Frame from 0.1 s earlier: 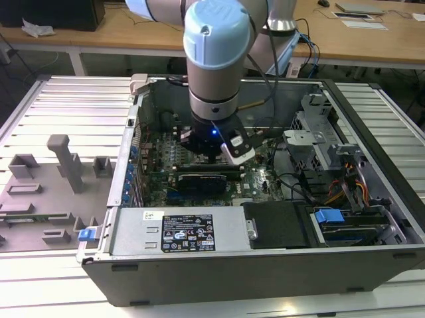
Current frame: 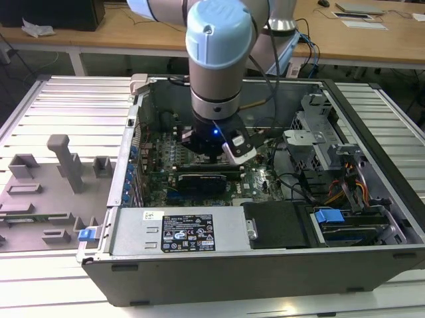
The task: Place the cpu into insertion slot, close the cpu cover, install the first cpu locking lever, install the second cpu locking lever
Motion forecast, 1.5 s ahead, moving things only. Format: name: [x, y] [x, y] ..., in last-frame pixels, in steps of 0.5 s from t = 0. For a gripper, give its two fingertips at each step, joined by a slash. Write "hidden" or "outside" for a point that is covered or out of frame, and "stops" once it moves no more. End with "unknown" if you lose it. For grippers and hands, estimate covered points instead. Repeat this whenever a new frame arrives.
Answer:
gripper: [214, 161]/[213, 161] [216, 155]/[215, 155] [215, 151]/[215, 151] [215, 148]/[215, 148]

